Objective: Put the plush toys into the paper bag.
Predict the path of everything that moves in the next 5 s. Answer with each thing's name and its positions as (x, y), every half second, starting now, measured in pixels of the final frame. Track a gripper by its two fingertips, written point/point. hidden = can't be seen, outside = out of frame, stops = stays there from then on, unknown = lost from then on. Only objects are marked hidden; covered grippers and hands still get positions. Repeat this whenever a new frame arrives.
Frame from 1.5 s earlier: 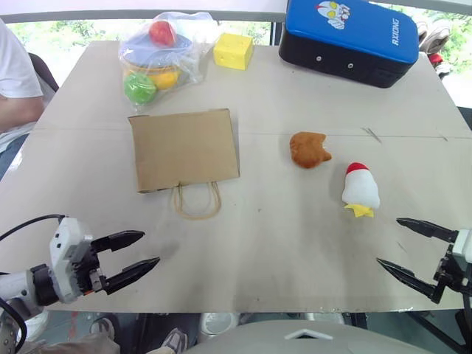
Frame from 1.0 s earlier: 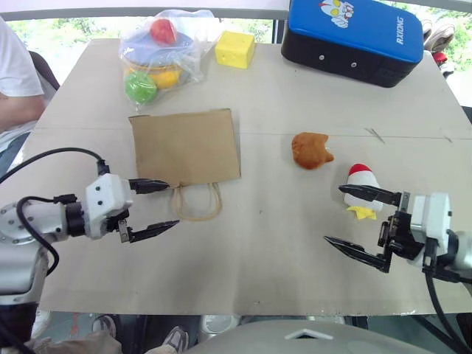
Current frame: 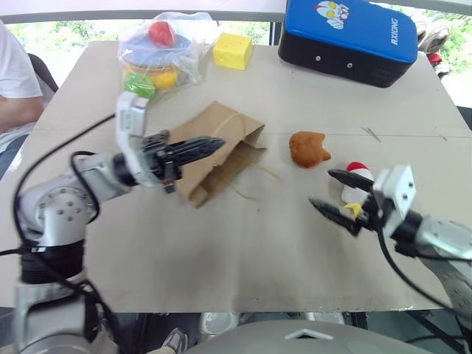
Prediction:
brown paper bag: (212, 154) (220, 160) (227, 167) (219, 163) (212, 159) (218, 156) (212, 150) (215, 152) (205, 151) stops
brown plush toy: (309, 150) (309, 150) (309, 150) (309, 150) (309, 150) (309, 150) (307, 145) (308, 114) (255, 142) (238, 160) (239, 167)
left gripper: (223, 140)/(225, 142) (240, 137)/(242, 139) (257, 133)/(259, 136) (234, 122)/(237, 125) (206, 111)/(209, 114) (205, 122)/(207, 125) (203, 113)/(206, 115) (206, 115)/(209, 117) (210, 106)/(213, 108) (211, 111)/(213, 113) (211, 115)/(213, 117)
right gripper: (327, 172)/(308, 199) (274, 175)/(263, 192) (221, 178)/(218, 186) (212, 177)/(208, 187) (206, 177)/(204, 186) (265, 134)/(248, 171) (301, 137)/(294, 150) (294, 111)/(291, 114) (241, 136)/(240, 149) (228, 145)/(229, 173) (237, 154)/(236, 178)

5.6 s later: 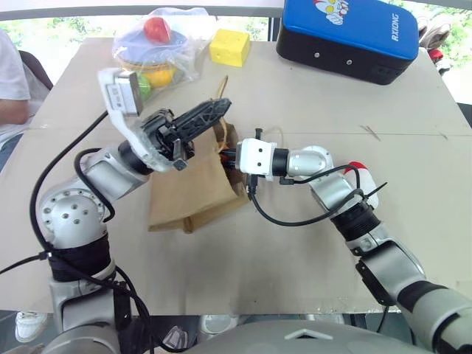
brown paper bag: (197, 177) (202, 168) (217, 159) (223, 143) (231, 148) (229, 148) (227, 148) (225, 145) (219, 136) (228, 127) (234, 123)
brown plush toy: (221, 159) hidden hidden hidden (229, 161) hidden hidden hidden hidden hidden (225, 131)
white, red and yellow plush rocket: (361, 190) (361, 190) (361, 190) (361, 190) (358, 185) (342, 164) (326, 142) (272, 154) (244, 151) (239, 149) (251, 151)
left gripper: (229, 100)/(231, 103) (250, 94)/(253, 97) (265, 88)/(267, 91) (258, 99)/(260, 102) (235, 123)/(237, 125) (241, 117)/(243, 119) (247, 112)/(249, 114) (255, 105)/(258, 108) (266, 114)/(269, 117) (255, 109)/(258, 111) (244, 97)/(247, 99)
right gripper: (215, 153)/(215, 159) (220, 159)/(219, 167) (228, 162)/(227, 171) (236, 149)/(230, 166) (276, 132)/(257, 163) (301, 133)/(284, 155) (326, 135)/(311, 146) (274, 149)/(265, 160) (241, 147)/(235, 157) (242, 140)/(230, 158) (259, 138)/(242, 162)

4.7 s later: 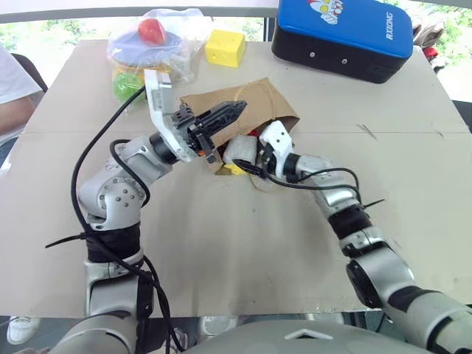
brown paper bag: (236, 124) (233, 122) (233, 124) (227, 131) (221, 137) (221, 138) (223, 137) (223, 138) (220, 135) (233, 138) (239, 141)
brown plush toy: hidden (225, 131) (223, 133) (220, 143) (216, 153) hidden hidden hidden (219, 150) (234, 158) (241, 163)
white, red and yellow plush rocket: (242, 150) (257, 151) (251, 155) (246, 155) (241, 156) (242, 153) (243, 150) (242, 151) (240, 145) (242, 135) (245, 137)
left gripper: (244, 102)/(247, 104) (244, 94)/(246, 96) (245, 97)/(248, 100) (244, 104)/(246, 106) (243, 110)/(245, 112) (235, 108)/(237, 110) (231, 104)/(233, 106) (233, 101)/(235, 104) (223, 96)/(226, 98) (185, 65)/(187, 68) (177, 80)/(184, 87)
right gripper: (249, 138)/(232, 161) (265, 138)/(248, 162) (249, 146)/(239, 153) (242, 145)/(233, 152) (234, 143)/(226, 151) (260, 140)/(243, 160) (291, 157)/(271, 175) (280, 180)/(269, 184) (274, 162)/(270, 164) (261, 108)/(257, 112) (273, 104)/(266, 119)

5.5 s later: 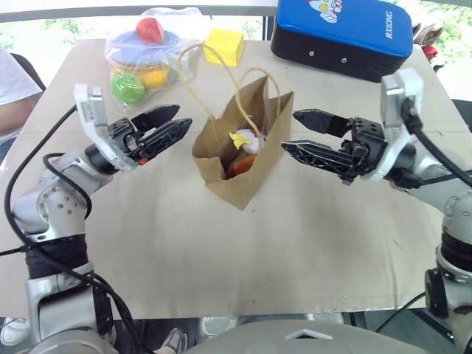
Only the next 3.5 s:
brown paper bag: (243, 144) (249, 144) (252, 143) (256, 142) (259, 142) (257, 157) (255, 166) (255, 166)
left gripper: (179, 107)/(192, 120) (208, 156)/(216, 179) (218, 158)/(226, 175) (224, 150)/(233, 159) (225, 143)/(237, 148) (222, 142)/(234, 161) (213, 142)/(225, 177) (173, 187)/(191, 208)
right gripper: (293, 114)/(281, 144) (275, 167)/(273, 179) (263, 178)/(263, 184) (260, 178)/(259, 184) (268, 181)/(266, 186) (319, 174)/(311, 195) (357, 168)/(341, 206) (386, 181)/(368, 219)

